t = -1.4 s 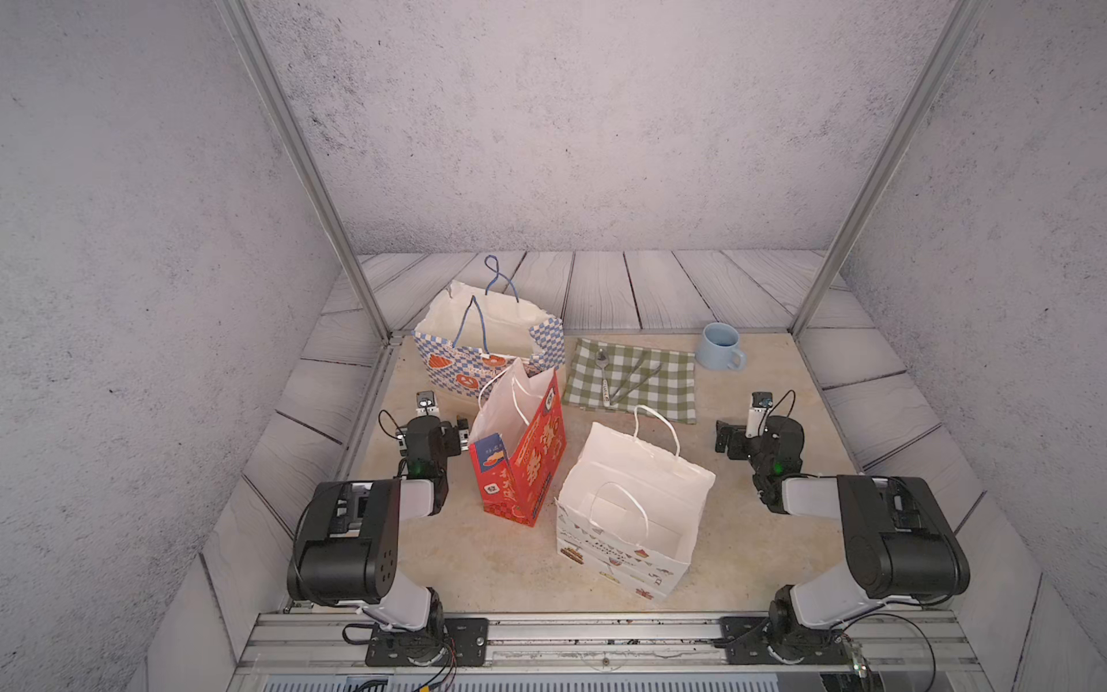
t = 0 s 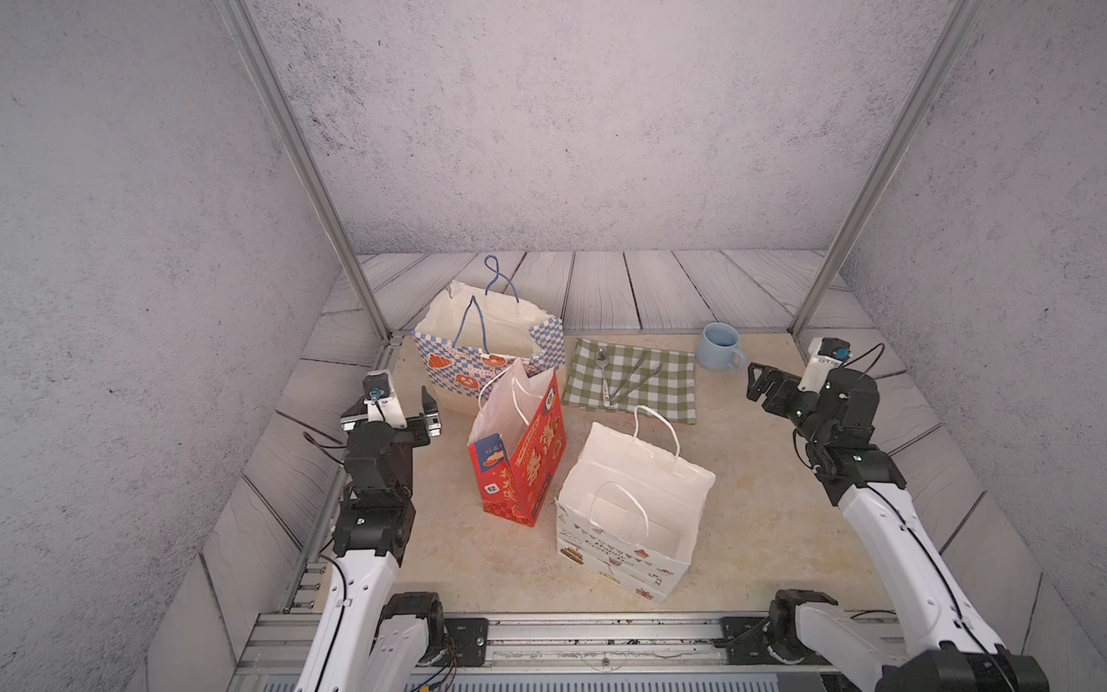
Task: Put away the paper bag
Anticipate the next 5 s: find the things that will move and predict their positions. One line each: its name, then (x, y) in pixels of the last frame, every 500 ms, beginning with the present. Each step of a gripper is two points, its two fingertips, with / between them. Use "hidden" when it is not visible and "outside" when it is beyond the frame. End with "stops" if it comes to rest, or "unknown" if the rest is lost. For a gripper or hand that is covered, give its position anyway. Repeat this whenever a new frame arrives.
robot's left gripper: (367, 398)/(424, 389) (439, 364)/(488, 395) (486, 389)/(518, 434) (497, 404)/(524, 448) (498, 409)/(525, 454) (503, 425)/(528, 470) (510, 459)/(530, 507) (538, 490)/(550, 545) (545, 485)/(556, 536) (555, 486)/(563, 527) (562, 483)/(573, 533)
robot's right gripper: (754, 365)/(796, 381) (742, 379)/(784, 379) (718, 437)/(745, 410) (681, 474)/(702, 445) (665, 472)/(678, 453) (667, 465)/(674, 453) (669, 456)/(670, 454) (660, 469)/(660, 467) (654, 481)/(654, 468) (643, 467)/(645, 455) (635, 463)/(636, 457)

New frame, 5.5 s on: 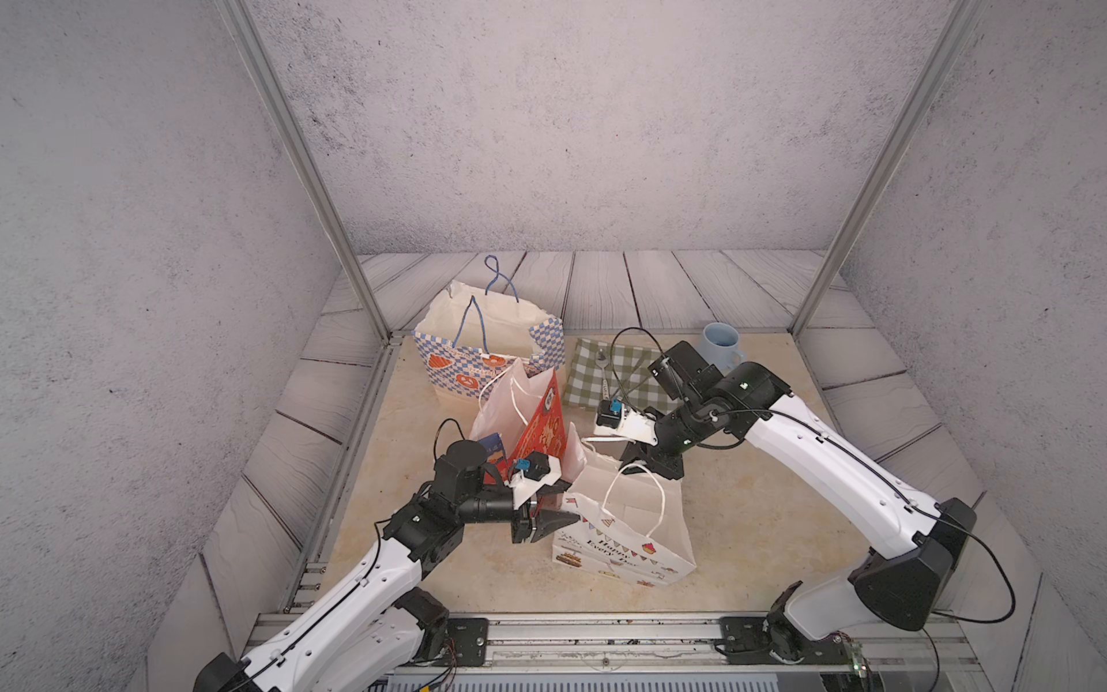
robot's left gripper: (573, 489)/(578, 518) (577, 497)/(581, 529) (560, 510)/(575, 559) (569, 521)/(581, 556) (578, 504)/(591, 546) (567, 503)/(584, 552) (571, 497)/(587, 547) (573, 496)/(589, 544) (576, 492)/(592, 539) (582, 486)/(597, 530) (585, 500)/(593, 531)
robot's right gripper: (622, 473)/(622, 467) (633, 464)/(635, 446) (639, 466)/(643, 448) (627, 469)/(629, 457) (629, 470)/(631, 456) (668, 456)/(686, 419) (724, 506)/(756, 483) (706, 530)/(733, 511) (689, 540)/(710, 510) (680, 541)/(699, 507) (680, 541)/(699, 507)

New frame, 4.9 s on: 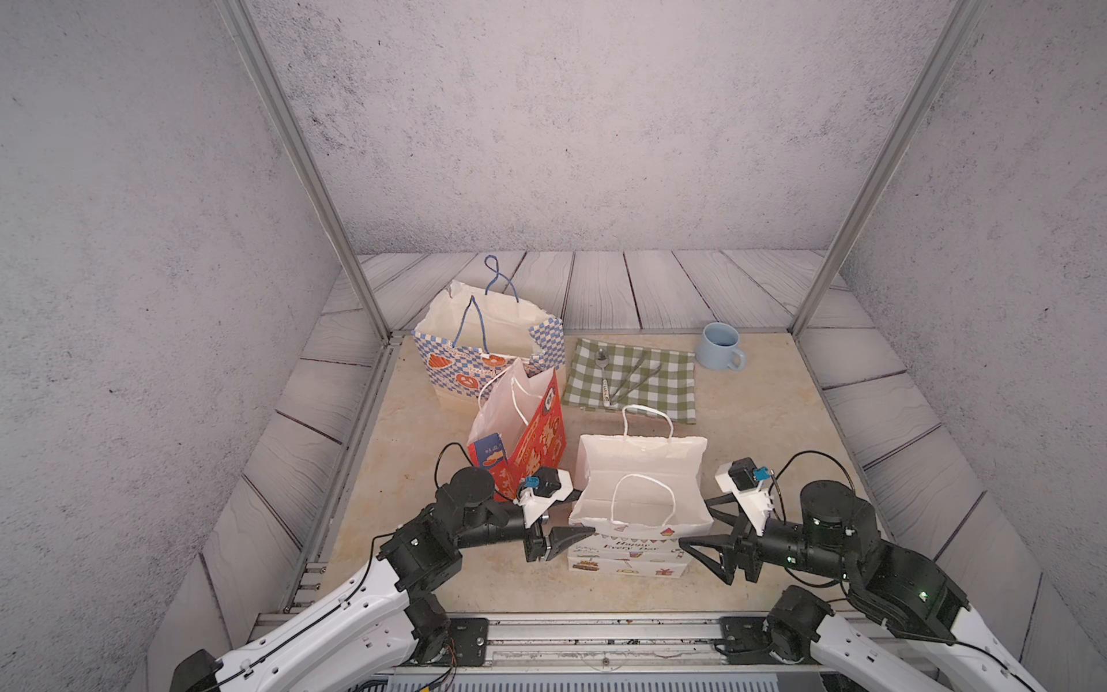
robot's left gripper: (584, 497)/(594, 531) (586, 504)/(591, 526) (586, 504)/(590, 515) (586, 498)/(592, 516) (585, 498)/(587, 502) (578, 489)/(581, 494) (580, 493)/(583, 498) (578, 491)/(581, 496) (578, 492)/(581, 497) (582, 490)/(585, 496) (573, 476)/(591, 508)
robot's right gripper: (680, 541)/(699, 507) (680, 540)/(698, 505) (679, 524)/(705, 493) (670, 523)/(687, 493) (671, 522)/(700, 487) (665, 514)/(698, 489) (646, 524)/(666, 499) (665, 514)/(695, 489) (658, 517)/(681, 493) (665, 503)/(678, 483) (666, 502)/(667, 500)

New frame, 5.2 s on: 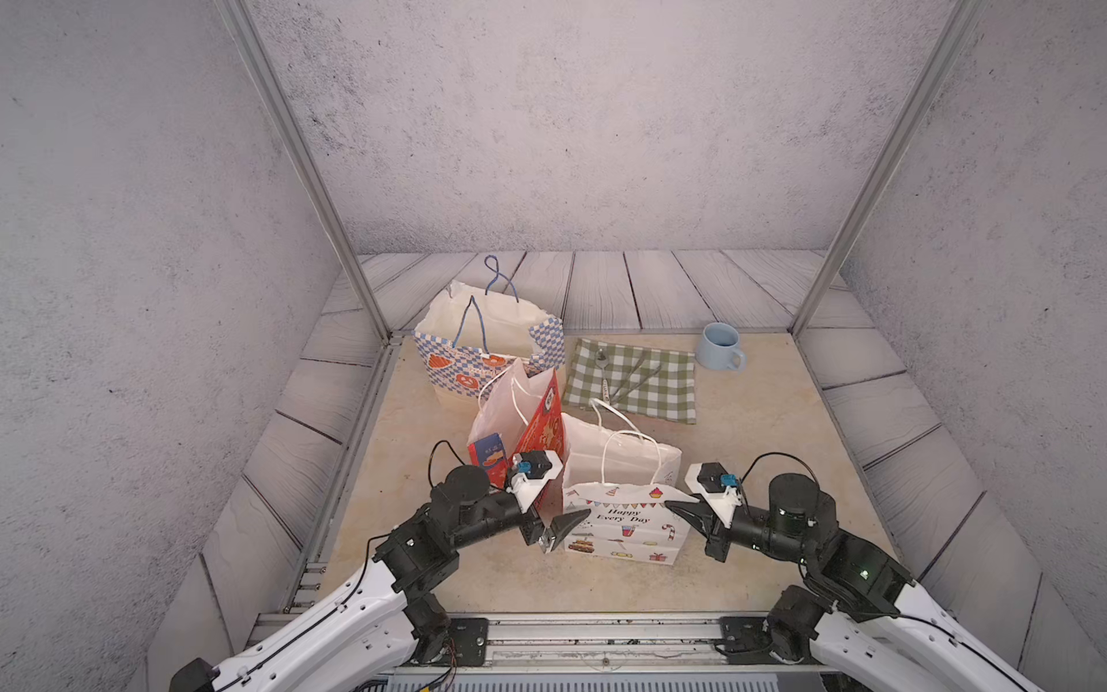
white Happy Every Day paper bag: (624, 491) (646, 505) (668, 519) (671, 521) (664, 511) (657, 504) (653, 495) (651, 489) (657, 493) stops
robot's left gripper: (562, 464)/(589, 511) (556, 457)/(582, 505) (575, 454)/(594, 506) (595, 463)/(605, 511) (601, 466)/(606, 499) (593, 471)/(601, 520) (587, 474)/(596, 522) (586, 458)/(599, 494) (588, 454)/(601, 506) (588, 461)/(597, 522) (593, 463)/(601, 520)
robot's right gripper: (666, 503)/(666, 502) (690, 511)/(690, 510) (732, 531)/(732, 529) (742, 538)/(742, 536) (718, 511)/(719, 510) (731, 502)/(732, 501) (735, 496)/(736, 494) (728, 490)/(728, 488) (727, 497)/(727, 496) (731, 498)/(731, 496) (722, 490)/(723, 489)

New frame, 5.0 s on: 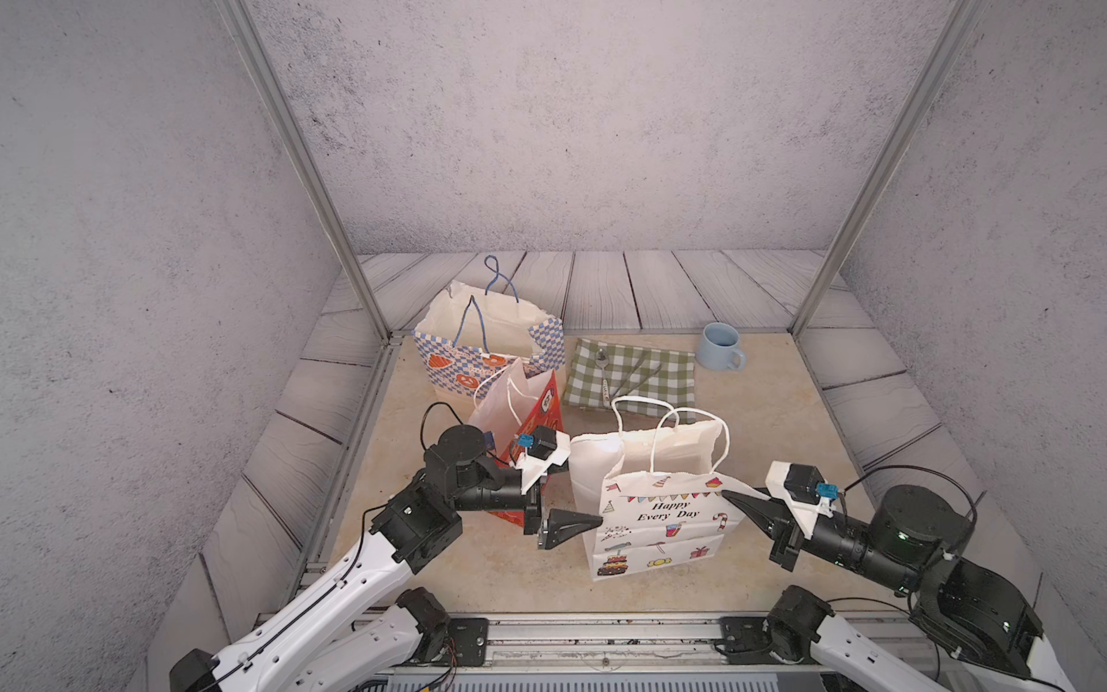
white Happy Every Day paper bag: (657, 498) (647, 491) (640, 490) (637, 494) (633, 488) (635, 498) (644, 522) (642, 516) (647, 522) (649, 531) (642, 517)
robot's left gripper: (593, 463)/(601, 520) (597, 459)/(606, 510) (599, 456)/(607, 491) (602, 462)/(606, 482) (603, 469)/(604, 473) (600, 477)/(600, 479) (603, 485)/(603, 491) (601, 464)/(601, 504) (597, 462)/(598, 488) (601, 473)/(601, 484) (603, 478)/(602, 494)
robot's right gripper: (722, 490)/(723, 489) (706, 473)/(707, 472) (695, 467)/(696, 466) (689, 467)/(689, 466) (686, 480)/(696, 463) (700, 499)/(727, 452) (697, 513)/(700, 482) (688, 494)/(688, 492) (696, 501)/(696, 499) (696, 504)/(696, 502) (689, 491)/(690, 489)

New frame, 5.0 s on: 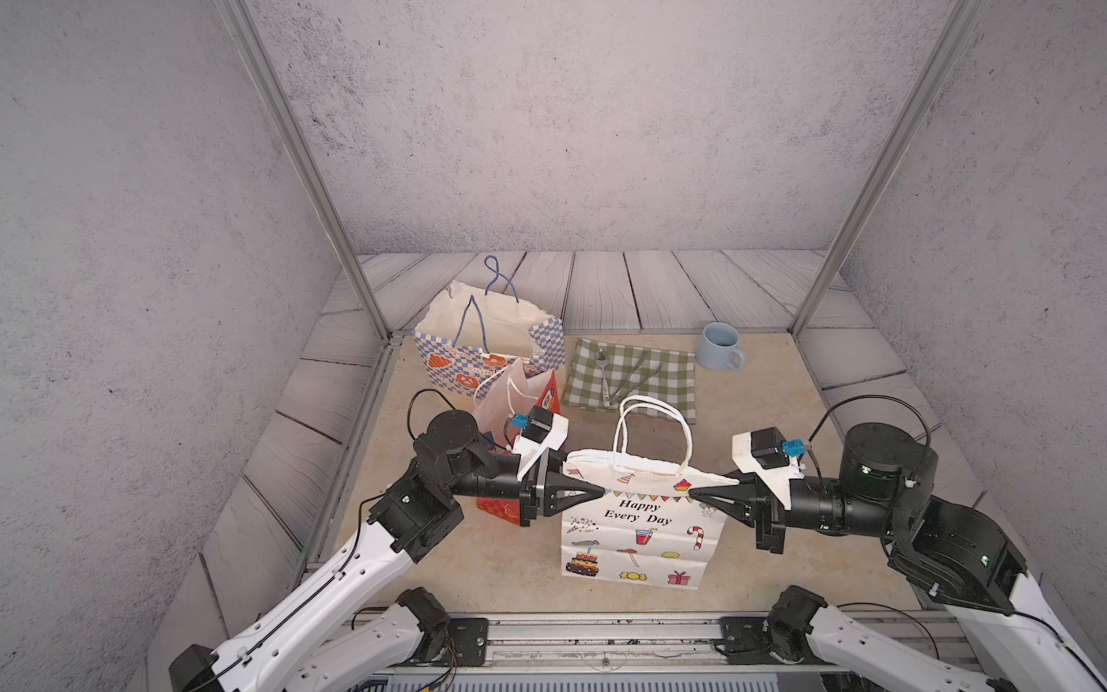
robot's left gripper: (603, 480)/(602, 492) (601, 481)/(601, 483) (601, 475)/(601, 477) (600, 468)/(599, 470) stops
robot's right gripper: (689, 490)/(689, 488) (689, 515)/(699, 473) (686, 510)/(688, 493) (688, 528)/(696, 481) (687, 527)/(692, 488) (697, 510)/(705, 473) (704, 491)/(710, 459) (706, 461)/(709, 445) (701, 465)/(706, 434) (704, 468)/(704, 466) (699, 487)/(699, 482)

